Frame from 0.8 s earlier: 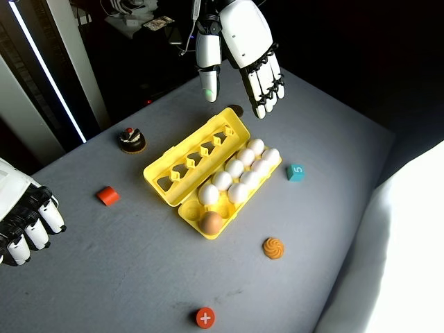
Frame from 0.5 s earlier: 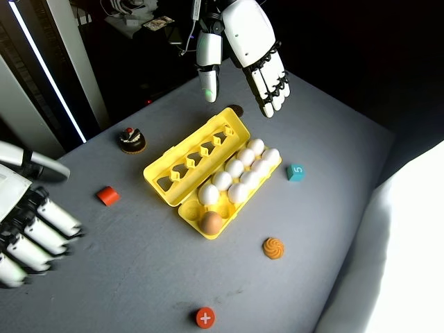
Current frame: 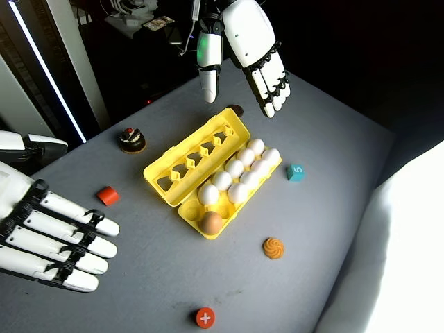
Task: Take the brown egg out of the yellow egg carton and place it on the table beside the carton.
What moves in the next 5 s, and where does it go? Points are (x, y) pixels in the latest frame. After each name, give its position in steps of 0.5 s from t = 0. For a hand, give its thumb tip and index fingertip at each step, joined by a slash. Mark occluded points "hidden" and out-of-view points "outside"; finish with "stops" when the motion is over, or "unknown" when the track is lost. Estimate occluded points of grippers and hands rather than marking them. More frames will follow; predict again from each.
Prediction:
left robot hand: (66, 147)/(117, 230) (114, 201)/(155, 222) (152, 207)/(191, 220) (190, 213)/(227, 218) (198, 218)/(232, 219) (199, 221)/(231, 221) (202, 219)/(232, 219) (201, 223)/(228, 222) (201, 221)/(226, 219) stops

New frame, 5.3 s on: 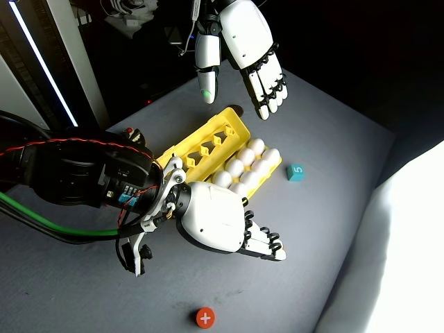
left robot hand: (203, 221)/(223, 219) (202, 230)/(224, 228) (201, 239)/(224, 237) (197, 248)/(221, 245) (183, 262)/(206, 259) (176, 277)/(200, 275) (180, 278)/(204, 276) (185, 271)/(209, 268) (186, 267)/(213, 264) (185, 267)/(216, 264) (185, 266)/(218, 264)

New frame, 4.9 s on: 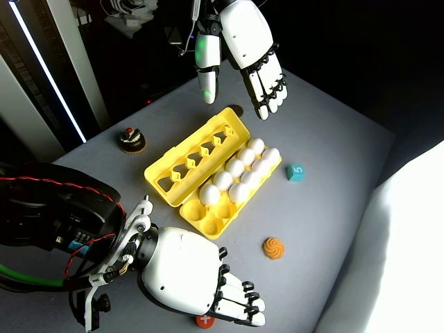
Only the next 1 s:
left robot hand: (184, 266)/(216, 264) (187, 265)/(224, 267) (132, 234)/(170, 250)

